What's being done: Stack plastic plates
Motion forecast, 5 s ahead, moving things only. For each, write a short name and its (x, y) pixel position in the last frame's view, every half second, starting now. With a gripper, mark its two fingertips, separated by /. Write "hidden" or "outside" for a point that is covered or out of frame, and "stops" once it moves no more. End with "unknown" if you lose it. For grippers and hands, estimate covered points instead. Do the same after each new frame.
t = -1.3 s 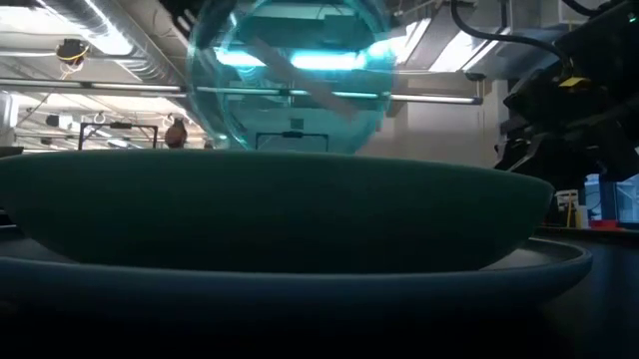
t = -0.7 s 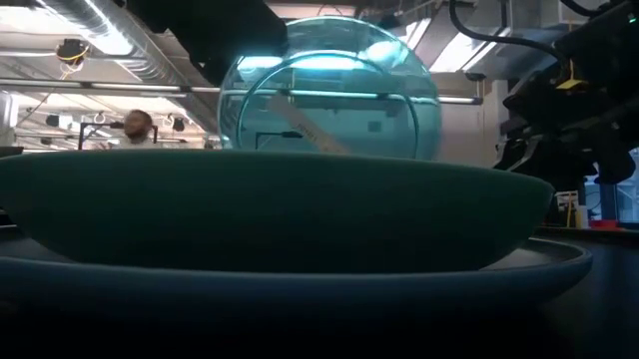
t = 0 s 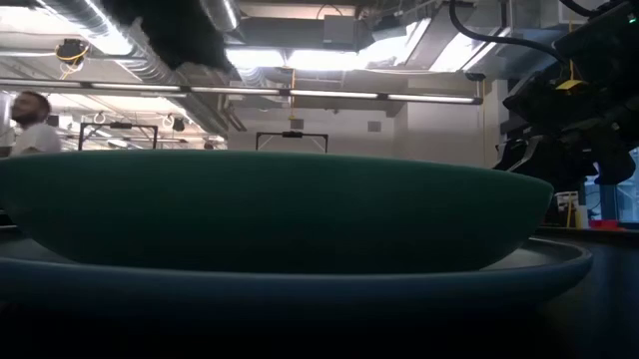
translucent orange plate: hidden hidden hidden hidden hidden hidden hidden hidden hidden (279, 96) (302, 86)
left gripper: (233, 76)/(218, 62) (214, 121)/(200, 110) (196, 166)/(183, 158) (178, 210)/(166, 205) (187, 218)/(163, 212) (183, 219)/(169, 215) (182, 207)/(171, 203) (182, 195)/(173, 191) (182, 183)/(175, 179) (255, 51)/(248, 47) (270, 25)/(264, 19)

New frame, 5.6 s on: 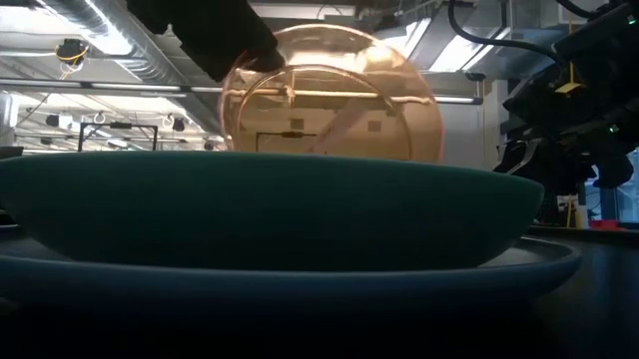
translucent pink plate: hidden hidden hidden hidden hidden hidden hidden (347, 108) (335, 70) hidden hidden
left gripper: (283, 68)/(275, 61) (310, 56)/(287, 52) (305, 117)/(281, 115) (300, 177)/(276, 177) (292, 211)/(275, 212) (296, 201)/(289, 201) (320, 147)/(313, 145) (334, 65)/(328, 59) (305, 23)/(295, 17) (299, 50)/(281, 47) (254, 59)/(241, 54)

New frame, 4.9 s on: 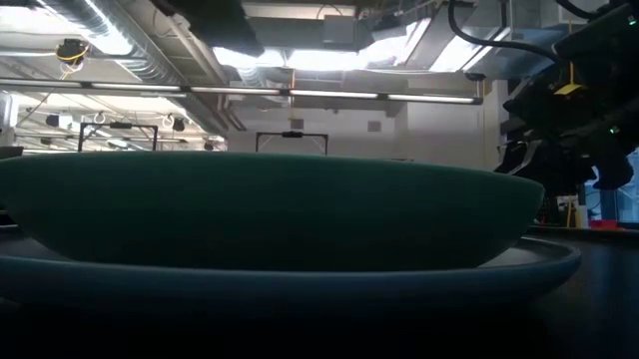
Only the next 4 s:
left gripper: (263, 54)/(249, 49) (219, 81)/(211, 75) (184, 96)/(179, 90) (170, 93)/(166, 87) (168, 92)/(165, 86) stops
right gripper: (498, 186)/(491, 176) (492, 182)/(486, 173) (486, 179)/(480, 171) (483, 177)/(476, 170) outside outside outside outside outside

